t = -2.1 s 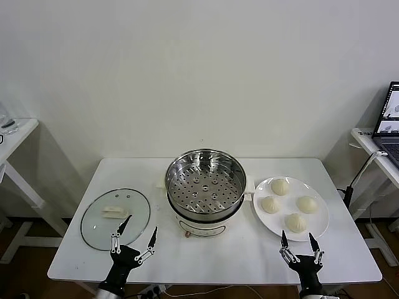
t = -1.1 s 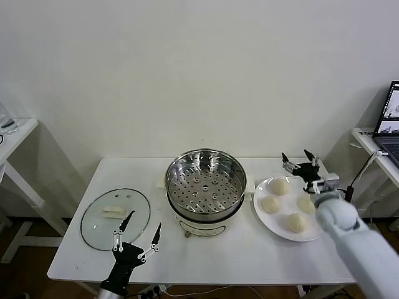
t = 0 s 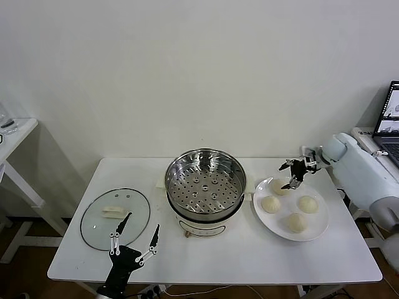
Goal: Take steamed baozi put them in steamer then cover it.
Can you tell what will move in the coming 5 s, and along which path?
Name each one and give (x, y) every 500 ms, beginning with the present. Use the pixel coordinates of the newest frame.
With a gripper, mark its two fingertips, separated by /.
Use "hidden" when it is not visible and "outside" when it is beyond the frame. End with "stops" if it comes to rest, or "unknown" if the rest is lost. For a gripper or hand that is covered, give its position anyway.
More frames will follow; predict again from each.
white baozi: (280, 186) (280, 186) (279, 183) (278, 177) (261, 159) (225, 154) (206, 166) (200, 171) stops
robot's left gripper: (129, 213)/(159, 225) (130, 214)/(159, 226) (130, 214)/(159, 226) (128, 213)/(158, 224) (129, 212)/(160, 224) (126, 211)/(158, 222) (127, 209)/(158, 221) (127, 208)/(158, 219) stops
robot's right gripper: (283, 172)/(285, 191) (284, 176)/(288, 194) (283, 179)/(287, 195) (281, 173)/(285, 188) (252, 144)/(264, 158) (214, 152)/(232, 159) (198, 164)/(216, 167) (194, 169)/(212, 172) (197, 163)/(219, 169) (257, 158)/(272, 176) (275, 182)/(284, 202)

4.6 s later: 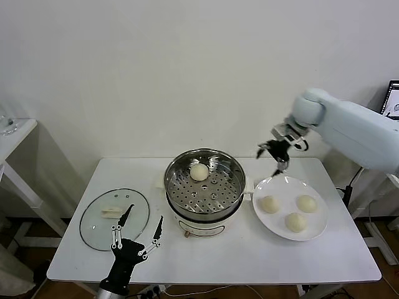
white baozi: (270, 204) (270, 204) (270, 204) (270, 203) (268, 192) (250, 170) (214, 169) (189, 183) (181, 192) stops
robot's right gripper: (265, 163)/(278, 183) (275, 185)/(283, 204) (272, 192)/(278, 211) (270, 196)/(275, 213) (271, 186)/(277, 201) (245, 155)/(254, 170) (203, 164)/(213, 179) (186, 178)/(195, 193) (179, 185)/(188, 201) (180, 181)/(193, 199) (235, 162)/(248, 181)

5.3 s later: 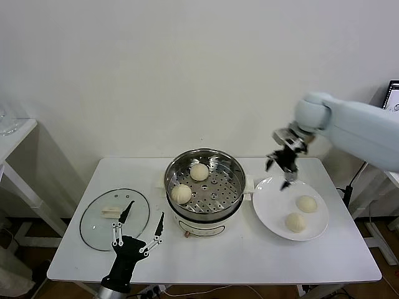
white baozi: (296, 222) (296, 222) (296, 222) (296, 220) (283, 197) (253, 174) (220, 186) (213, 199) (212, 203) stops
robot's right gripper: (275, 176)/(288, 196) (294, 204)/(307, 225) (294, 211)/(306, 231) (294, 214)/(303, 230) (283, 189)/(294, 204) (235, 156)/(252, 168) (207, 185)/(227, 188) (205, 200)/(225, 199) (203, 206)/(226, 203) (203, 194)/(228, 193) (246, 157)/(264, 175)

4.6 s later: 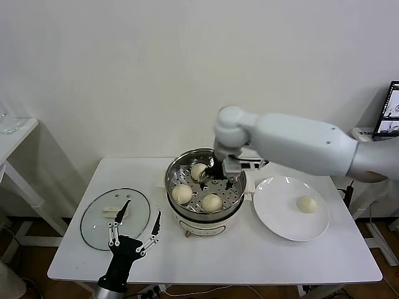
white baozi: (307, 204) (307, 204) (307, 204) (307, 204) (307, 204) (307, 203) (295, 184) (266, 164) (235, 164) (227, 173) (227, 177)
robot's right gripper: (205, 187)/(230, 189) (261, 155)/(276, 175) (306, 172)/(314, 192) (312, 187)/(318, 207) (307, 193)/(313, 212) (308, 196)/(312, 212) (303, 182)/(308, 198) (260, 150)/(268, 166) (230, 160)/(241, 175) (226, 168)/(236, 182) (224, 171)/(234, 186)

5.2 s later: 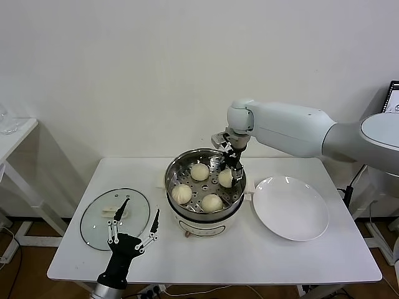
robot's left gripper: (126, 199)/(158, 210) (126, 199)/(158, 210) (121, 194)/(153, 205) (107, 183)/(139, 192) (106, 192)/(126, 204) (107, 204)/(115, 218) (108, 201)/(114, 214) (109, 196)/(114, 209) (112, 193)/(117, 206) (114, 196)/(117, 204) (113, 199)/(114, 201)
robot's right gripper: (225, 172)/(235, 187) (222, 169)/(234, 187) (197, 144)/(203, 167) (235, 92)/(216, 109) (302, 136)/(276, 139) (319, 176)/(293, 175) (318, 190)/(292, 187) (315, 193)/(289, 191) (314, 195)/(289, 193) (313, 193)/(288, 191) (310, 194)/(285, 192)

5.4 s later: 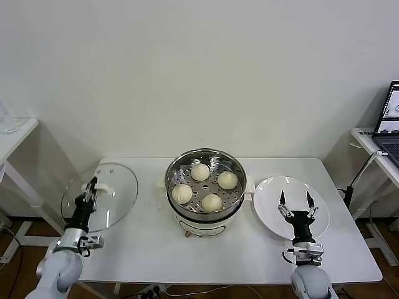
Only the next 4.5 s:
glass lid with cream handle: (100, 197) (139, 189) (177, 180) (204, 175) (207, 177) (206, 180) stops
robot's left gripper: (98, 181)/(99, 182) (118, 145)/(120, 147) (175, 147)/(177, 150) (201, 147)/(202, 149) (207, 150)/(207, 152) (208, 153)/(208, 156) (208, 155)/(208, 158) (208, 156)/(208, 159) (208, 153)/(208, 162) (202, 152)/(204, 172)

